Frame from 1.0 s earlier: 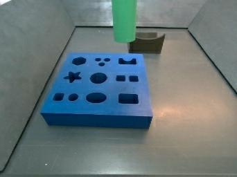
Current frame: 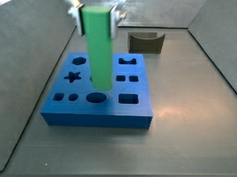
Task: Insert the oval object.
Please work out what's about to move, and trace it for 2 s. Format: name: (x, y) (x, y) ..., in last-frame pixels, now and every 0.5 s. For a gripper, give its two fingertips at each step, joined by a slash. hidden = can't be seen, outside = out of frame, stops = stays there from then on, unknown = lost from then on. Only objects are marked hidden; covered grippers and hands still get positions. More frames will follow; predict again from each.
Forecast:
green oval peg: (99, 48) (92, 59) (91, 64) (93, 70) (94, 76)
robot gripper: (83, 35)/(113, 38) (76, 47)/(106, 51) (75, 53)/(104, 58) (79, 63)/(106, 67) (80, 71)/(107, 76)

